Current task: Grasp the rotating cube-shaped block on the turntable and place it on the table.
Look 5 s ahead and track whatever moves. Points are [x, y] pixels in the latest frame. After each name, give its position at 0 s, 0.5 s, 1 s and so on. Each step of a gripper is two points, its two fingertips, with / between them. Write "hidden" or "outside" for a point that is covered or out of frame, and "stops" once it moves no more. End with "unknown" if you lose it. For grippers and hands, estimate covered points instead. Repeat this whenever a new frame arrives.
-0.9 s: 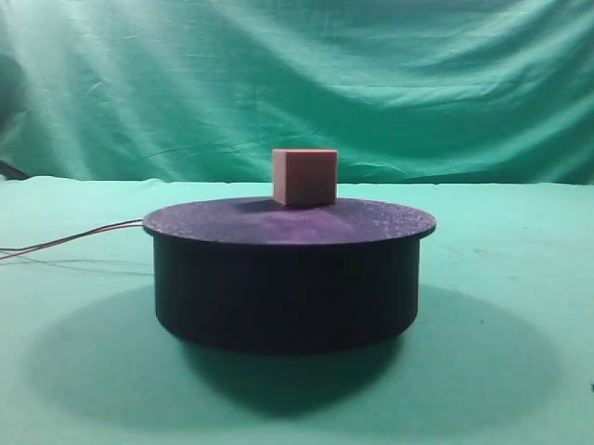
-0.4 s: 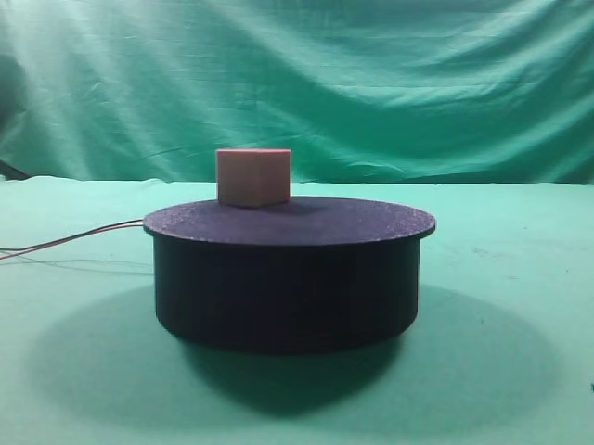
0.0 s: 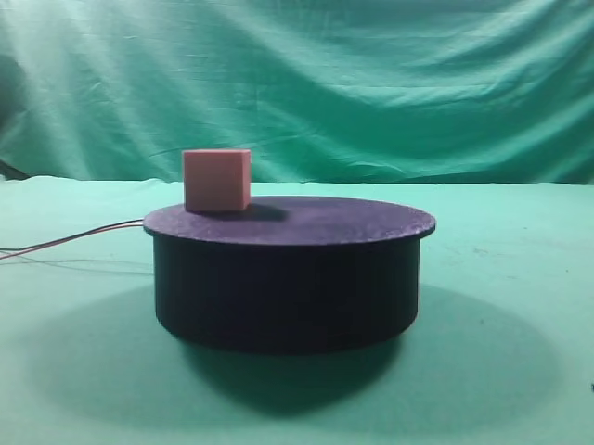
pink cube block: [217, 180] [202, 185] [224, 191] [292, 193] [352, 192] [388, 168] [400, 120] hidden hidden hidden hidden
black robot gripper: outside outside outside outside [320, 90]/[411, 132] [345, 161]/[410, 164] [364, 119]/[422, 117] outside outside outside outside

